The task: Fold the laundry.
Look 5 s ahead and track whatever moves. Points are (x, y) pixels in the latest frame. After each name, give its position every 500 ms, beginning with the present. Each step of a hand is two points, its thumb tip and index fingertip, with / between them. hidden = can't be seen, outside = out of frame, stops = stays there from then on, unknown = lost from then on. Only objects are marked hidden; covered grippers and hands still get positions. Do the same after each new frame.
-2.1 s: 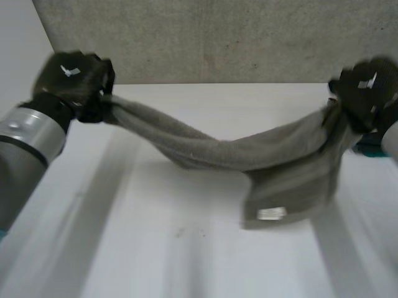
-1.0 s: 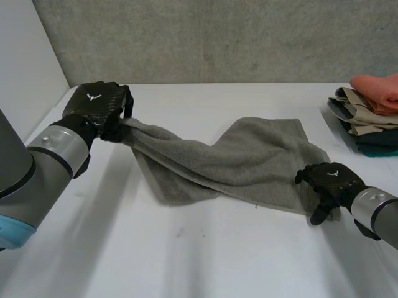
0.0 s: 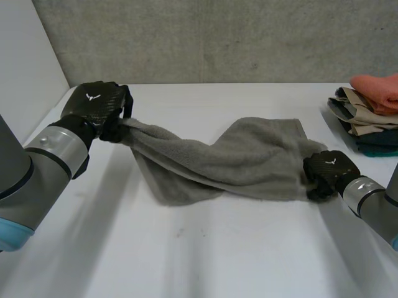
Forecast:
grey towel: (236, 160) (238, 162) (238, 162) (236, 160) (235, 160) (231, 162) (224, 164) stops
left robot hand: (121, 133)/(127, 119) (120, 132)/(126, 118) (120, 132)/(126, 118) (120, 132)/(125, 118) (119, 132)/(125, 117) (113, 132)/(119, 118) (107, 133)/(112, 119) (107, 134)/(112, 119) (108, 134)/(113, 120) (108, 135)/(113, 121) (105, 143)/(109, 128)
right robot hand: (310, 196)/(308, 178) (322, 195)/(312, 161) (314, 205)/(303, 174) (312, 197)/(305, 170) (311, 191)/(308, 169) (309, 200)/(303, 175) (306, 215)/(291, 181) (305, 214)/(291, 182) (303, 214)/(292, 182) (302, 207)/(294, 181) (317, 189)/(309, 172)

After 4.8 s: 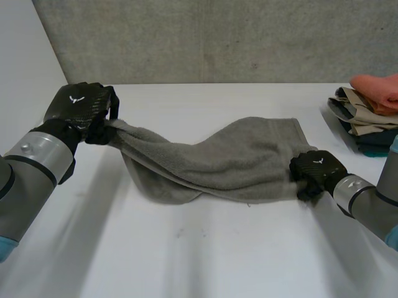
grey towel: (223, 161) (230, 172) (217, 131) (203, 91) (207, 160) (211, 162) (211, 163) (211, 163) (212, 162) (212, 161) (216, 187)
left robot hand: (109, 135)/(113, 121) (98, 154)/(104, 138) (104, 98)/(105, 86) (91, 108)/(88, 86) (104, 191)/(112, 147) (98, 219)/(120, 180) (93, 212)/(117, 176) (93, 212)/(117, 173) (97, 202)/(117, 170) (95, 195)/(111, 170) (82, 226)/(96, 201)
right robot hand: (300, 196)/(296, 179) (342, 178)/(328, 161) (335, 106)/(325, 89) (320, 105)/(313, 87) (307, 190)/(301, 177) (321, 186)/(316, 174) (322, 188)/(317, 175) (320, 189)/(316, 177) (319, 191)/(315, 179) (321, 191)/(316, 178) (349, 230)/(336, 214)

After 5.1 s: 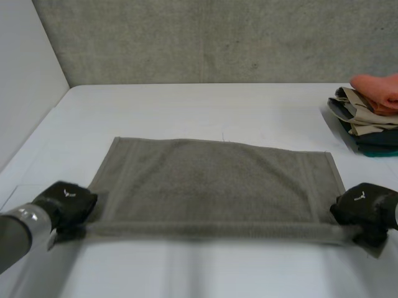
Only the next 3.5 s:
grey towel: (218, 194) (227, 166) (229, 163) (230, 161) (228, 165) (244, 170) (253, 177) (219, 174)
left robot hand: (80, 234)/(93, 208) (126, 137)/(129, 122) (128, 130)/(137, 103) (131, 124)/(145, 84) (125, 138)/(141, 91) (115, 157)/(132, 105) (107, 150)/(121, 93) (116, 151)/(131, 93)
right robot hand: (356, 240)/(341, 223) (333, 158)/(323, 143) (323, 143)/(314, 115) (313, 128)/(305, 86) (332, 160)/(325, 126) (363, 177)/(358, 162) (329, 168)/(317, 147) (202, 178)/(181, 145)

